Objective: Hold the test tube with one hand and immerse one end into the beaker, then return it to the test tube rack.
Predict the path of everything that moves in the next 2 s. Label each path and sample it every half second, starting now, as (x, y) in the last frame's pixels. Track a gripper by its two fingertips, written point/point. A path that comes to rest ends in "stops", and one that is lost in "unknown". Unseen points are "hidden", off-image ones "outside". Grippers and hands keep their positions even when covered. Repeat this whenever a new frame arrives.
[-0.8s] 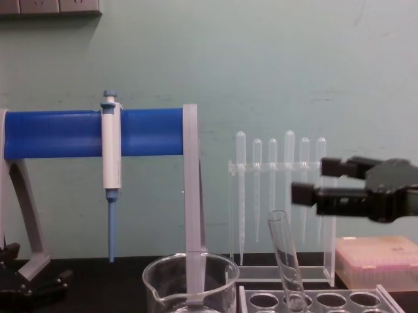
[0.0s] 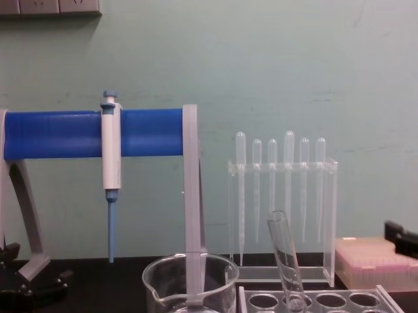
robot's right gripper: (388, 231)/outside (400, 269)/outside stops

